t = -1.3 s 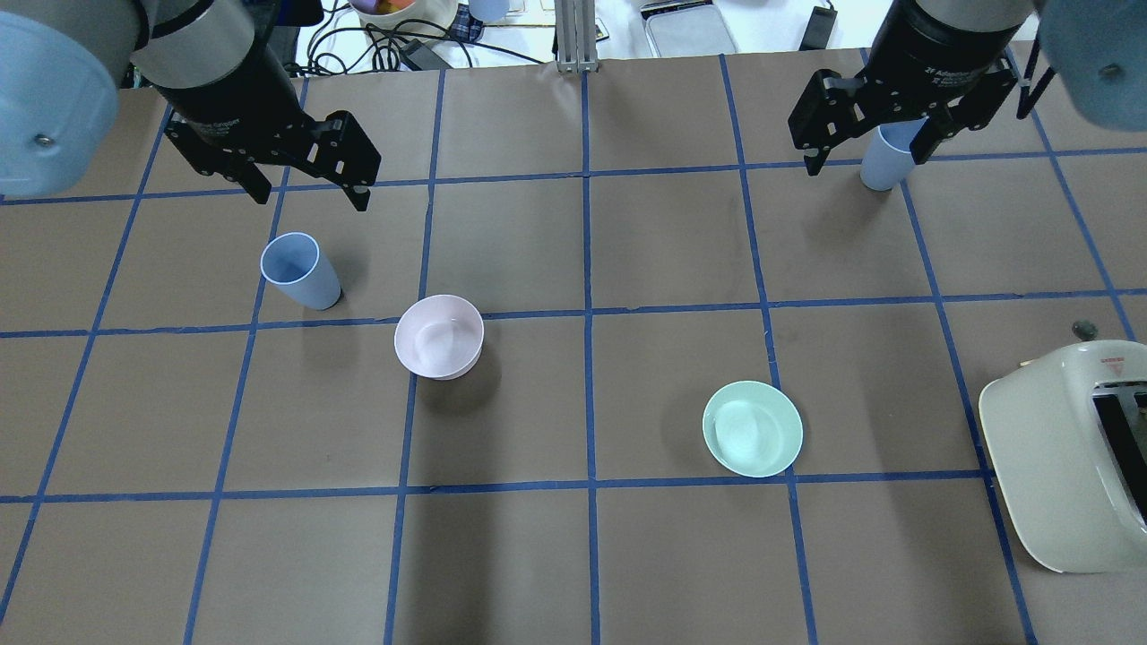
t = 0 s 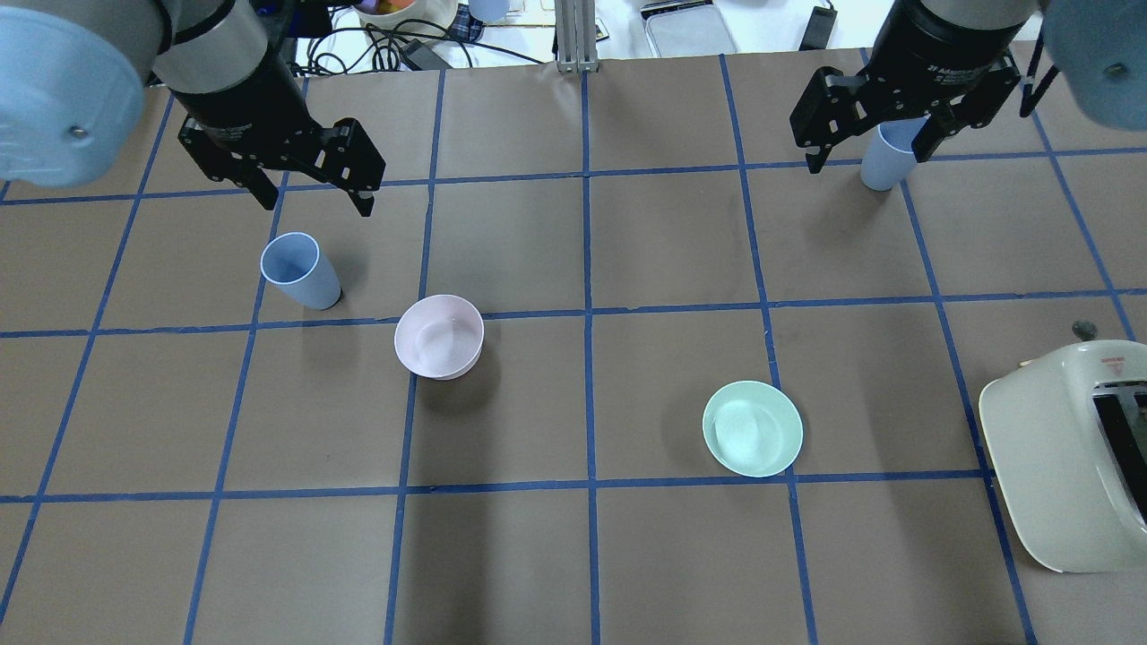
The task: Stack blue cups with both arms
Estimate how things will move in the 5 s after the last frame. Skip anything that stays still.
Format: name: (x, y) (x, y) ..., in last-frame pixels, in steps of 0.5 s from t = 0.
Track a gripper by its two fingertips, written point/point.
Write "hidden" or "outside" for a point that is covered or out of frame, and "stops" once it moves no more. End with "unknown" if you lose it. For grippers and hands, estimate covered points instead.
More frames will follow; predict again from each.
blue cup: (301, 271) (301, 271) (301, 271) (298, 260) (398, 230) (497, 273) (588, 348) (590, 357) stops
robot's left gripper: (299, 205)/(380, 210) (301, 220)/(369, 224) (289, 262)/(345, 266) (317, 262)/(322, 262) (403, 208)/(406, 208) (561, 252)/(564, 251) (614, 334)/(617, 334) (610, 359)/(624, 357) (577, 305)/(650, 293) (422, 236)/(510, 226) (323, 209)/(412, 204)
robot's right gripper: (814, 166)/(912, 156) (814, 166)/(911, 157) (813, 167)/(911, 158) (812, 169)/(910, 159) (815, 166)/(912, 157) (914, 140)/(1006, 142) (956, 122)/(1031, 122) (938, 126)/(1002, 119) (912, 121)/(971, 119) (908, 132)/(964, 131) (911, 142)/(946, 142)

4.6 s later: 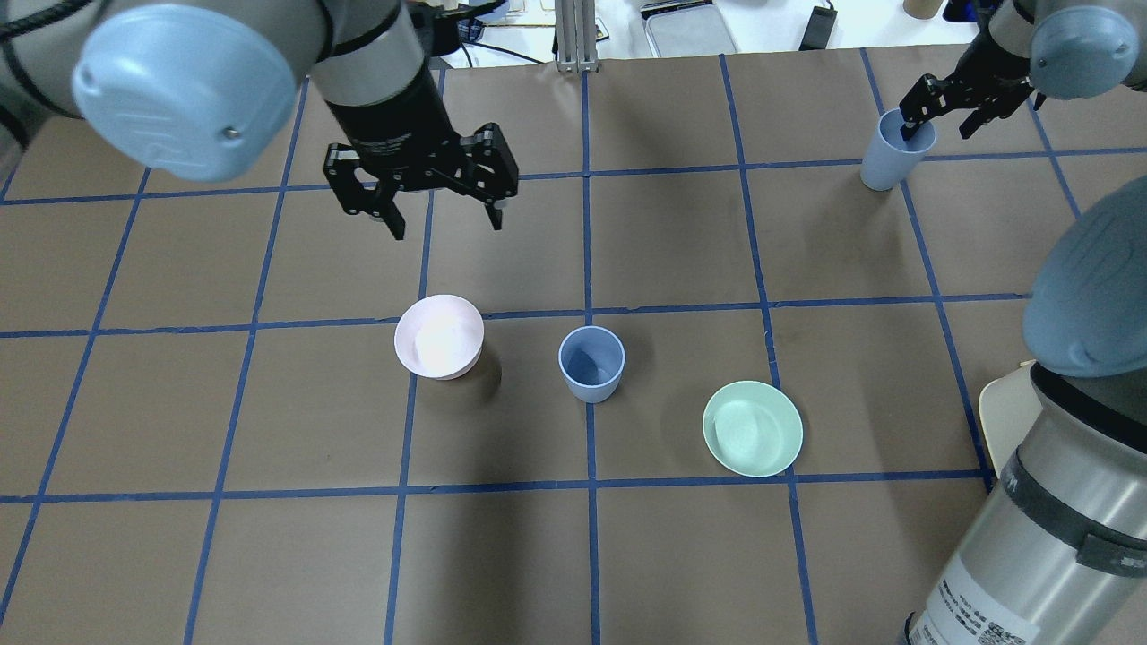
blue cup: (896, 149) (895, 146) (885, 126) (788, 142) (652, 244) (606, 299) (597, 331) (591, 348) stops
robot's left gripper: (399, 231)/(487, 222) (317, 204)/(406, 200) (301, 192)/(390, 191) stops
robot's right gripper: (908, 135)/(963, 134) (914, 142)/(941, 142) (926, 124)/(928, 124) (820, 129)/(823, 130) (683, 233)/(687, 234) (619, 318)/(623, 318) (615, 319)/(618, 319) (605, 314)/(642, 313) (647, 233)/(715, 230) (773, 109)/(866, 97) (824, 109)/(918, 101)

